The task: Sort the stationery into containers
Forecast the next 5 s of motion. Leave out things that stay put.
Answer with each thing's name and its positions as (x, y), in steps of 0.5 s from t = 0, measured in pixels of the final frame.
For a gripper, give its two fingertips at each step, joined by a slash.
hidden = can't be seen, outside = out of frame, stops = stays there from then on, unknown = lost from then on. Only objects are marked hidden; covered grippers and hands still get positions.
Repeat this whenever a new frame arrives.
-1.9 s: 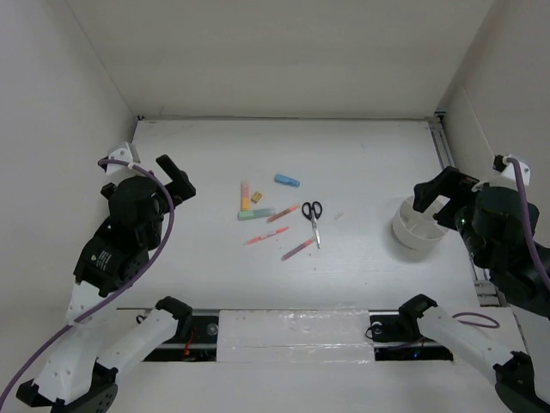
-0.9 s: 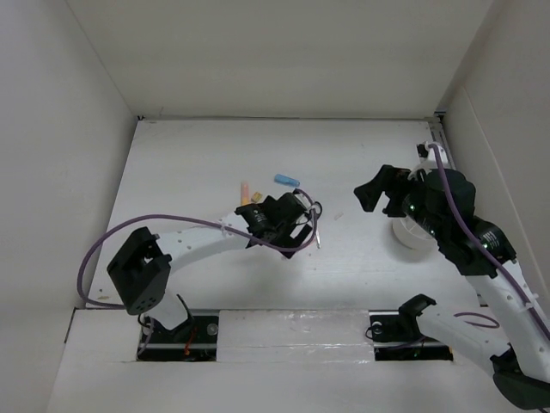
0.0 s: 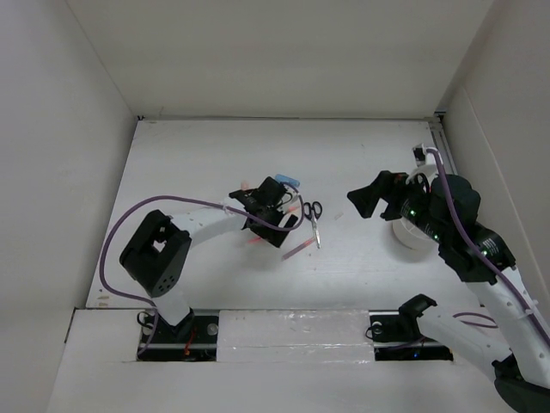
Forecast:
pink highlighter pen: (266, 236) (266, 236) (268, 235) (273, 238) (271, 234) (260, 213) (248, 206) (247, 206) (250, 207) stops
robot's left gripper: (259, 229)/(279, 243) (260, 234)/(276, 245) (265, 238)/(270, 241) (270, 240)/(271, 241) (270, 243)/(271, 244) (263, 214)/(265, 215) (246, 208)/(248, 208) (247, 210)/(249, 210) (249, 210)/(251, 211) stops
robot's right gripper: (349, 193)/(375, 190) (351, 194)/(377, 191) (352, 196)/(378, 192) (353, 196)/(378, 191) (342, 189)/(367, 189) (342, 185)/(361, 192) (331, 207)/(345, 215) (339, 206)/(352, 215) (336, 210)/(347, 219) stops

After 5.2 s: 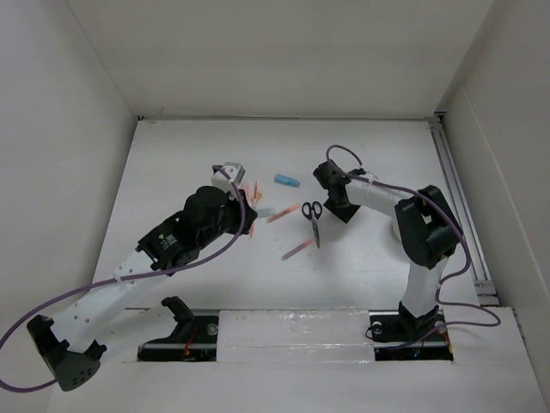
pink highlighter pen: (253, 209) (256, 210) (261, 213) (272, 224) (278, 230) (283, 236) (288, 241) stops
clear pen cap: hidden hidden hidden hidden hidden hidden (310, 191) (308, 196) stops
robot's left gripper: (253, 212)/(255, 213) (254, 213)/(256, 213) (255, 213)/(256, 214) (275, 229)/(276, 230) (277, 261)/(277, 263) (287, 247)/(288, 248) stops
robot's right gripper: (336, 211)/(345, 219) (337, 212)/(345, 218) (341, 213)/(341, 213) (332, 169)/(332, 169) (322, 162)/(322, 162) (324, 166)/(324, 166) (312, 189)/(312, 189) (313, 195)/(313, 195) (307, 196)/(307, 196) stops

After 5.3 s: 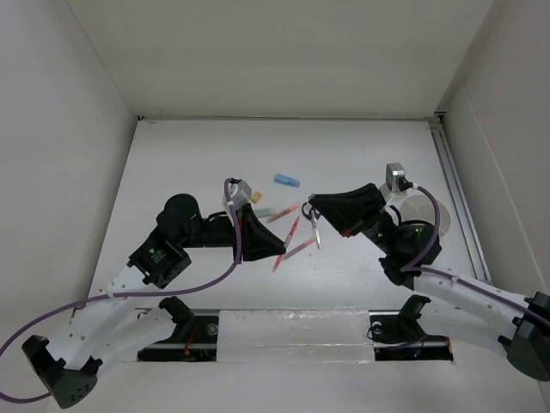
clear pen cap: (310, 200) (307, 203) (302, 207) (300, 210) (298, 211) (293, 211) (289, 211) (288, 214) (287, 216) (284, 216) (282, 217)
robot's right gripper: (312, 197)/(312, 197) (304, 201)/(304, 201) (304, 204)/(304, 204) (301, 206)/(301, 206) (300, 207)/(300, 207) (295, 207)/(295, 207) (289, 209)/(289, 209) (289, 213)/(289, 213) (284, 216)/(284, 216) (284, 217)/(284, 217) (280, 217)/(280, 217)

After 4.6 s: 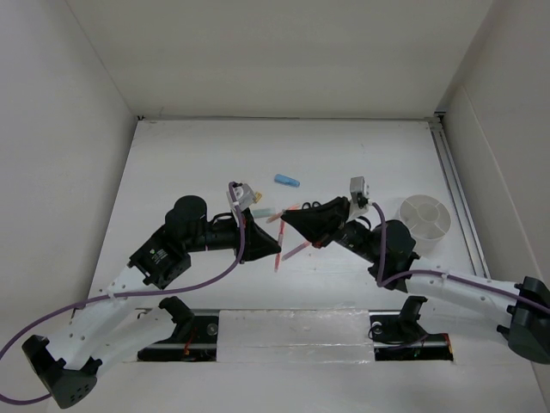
pink highlighter pen: (280, 243) (279, 243) (278, 244) (278, 244) (277, 240) (276, 229) (277, 227) (279, 232) (281, 238) stops
clear pen cap: (284, 216) (282, 217) (281, 217) (286, 217) (279, 214) (267, 205) (268, 203) (272, 208) (275, 214) (277, 217) (278, 217)
robot's left gripper: (280, 245)/(281, 246) (279, 245)/(280, 247) (277, 245)/(278, 247) (277, 246)/(278, 247) (277, 246)/(278, 248) (278, 231)/(279, 233) (279, 231)/(280, 233) (281, 235)/(281, 237) (283, 243)/(283, 245) stops
robot's right gripper: (282, 217)/(282, 217) (280, 217)/(280, 217) (280, 218)/(280, 218) (287, 220)/(287, 220) (280, 218)/(280, 218) (282, 243)/(282, 243) (295, 234)/(306, 219) (300, 235)/(308, 217) (285, 245)/(289, 222) (280, 244)/(282, 220) (274, 236)/(274, 229)

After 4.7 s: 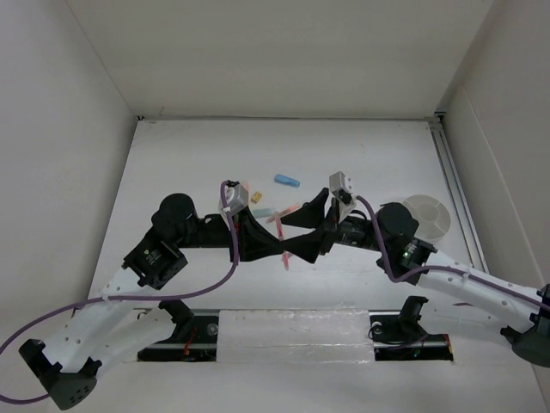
pink highlighter pen: (282, 241) (283, 240) (284, 238) (289, 233) (325, 210) (391, 204) hidden hidden hidden hidden hidden
clear pen cap: (278, 218) (279, 217) (281, 216) (289, 211) (331, 190) (405, 186) hidden hidden hidden hidden hidden
robot's left gripper: (284, 246)/(284, 248) (283, 245)/(283, 247) (284, 243)/(284, 244) (280, 232)/(283, 255) (254, 208)/(277, 227) (221, 203)/(251, 211) (220, 205)/(250, 213) (222, 207)/(252, 215) (227, 209)/(256, 218) stops
robot's right gripper: (276, 244)/(278, 221) (274, 234)/(274, 232) (276, 233)/(276, 230) (280, 232)/(280, 230) (321, 201)/(322, 199) (407, 194)/(410, 195) (447, 182)/(449, 184) (453, 189)/(455, 191) (455, 191)/(457, 193) (452, 189)/(454, 191) (449, 192)/(451, 193)

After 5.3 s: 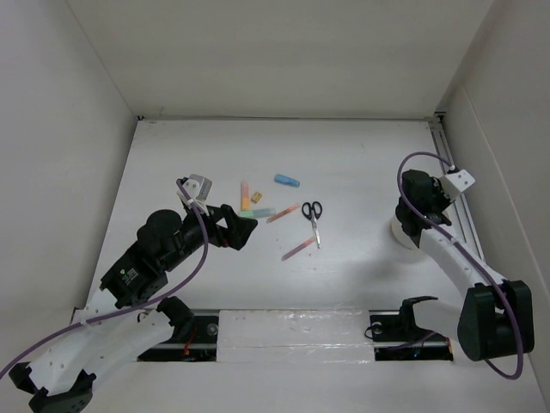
robot's left gripper: (228, 210)/(257, 220) (230, 211)/(258, 221) (230, 211)/(258, 221) (230, 211)/(258, 221) (230, 211)/(258, 221) (230, 211)/(258, 221) (229, 211)/(258, 221) (218, 208)/(249, 212) (194, 211)/(228, 202) (185, 212)/(218, 200) (186, 211)/(219, 200)
robot's right gripper: (442, 197)/(444, 199) (439, 202)/(441, 204) (437, 206)/(438, 208) (435, 206)/(438, 209) (433, 205)/(439, 212) (428, 201)/(437, 212) (418, 194)/(435, 212) (418, 179)/(441, 205) (321, 173)/(353, 176) (286, 192)/(307, 197) (285, 193)/(299, 205)

